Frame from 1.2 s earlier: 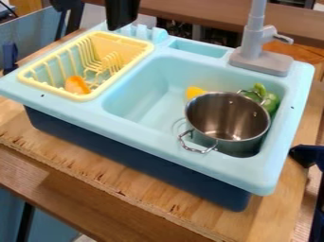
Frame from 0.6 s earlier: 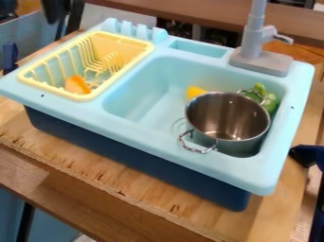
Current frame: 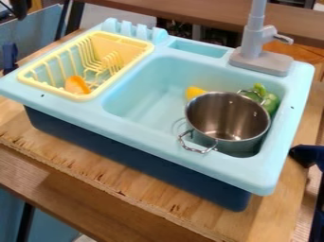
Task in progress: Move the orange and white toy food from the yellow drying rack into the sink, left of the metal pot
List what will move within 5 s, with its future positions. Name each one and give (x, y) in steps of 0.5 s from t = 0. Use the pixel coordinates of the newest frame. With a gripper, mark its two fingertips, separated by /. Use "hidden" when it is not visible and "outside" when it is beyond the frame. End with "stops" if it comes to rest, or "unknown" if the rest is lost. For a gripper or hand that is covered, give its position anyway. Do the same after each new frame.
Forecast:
orange and white toy food: (77, 86) (77, 86) (77, 86) (77, 86) (77, 86) (78, 87) (78, 87) (77, 86) (70, 77) (96, 49) (152, 61)
black robot gripper: (0, 19)/(21, 19) (2, 33)/(33, 31) (4, 47)/(46, 42) (23, 58)/(67, 52) (51, 68)/(92, 61) (61, 78)/(100, 71) (62, 90)/(99, 84) (61, 98)/(96, 92) (55, 88)/(86, 86) (80, 56)/(113, 58) (137, 70)/(170, 71)

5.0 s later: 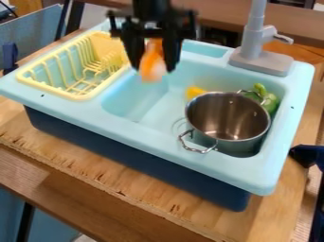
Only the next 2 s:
orange and white toy food: (152, 61) (160, 90) (157, 99) (156, 120) (159, 122)
black robot gripper: (137, 70)/(170, 71) (145, 99)/(177, 99) (142, 107)/(172, 109) (139, 128)/(170, 132) (142, 131)/(175, 135)

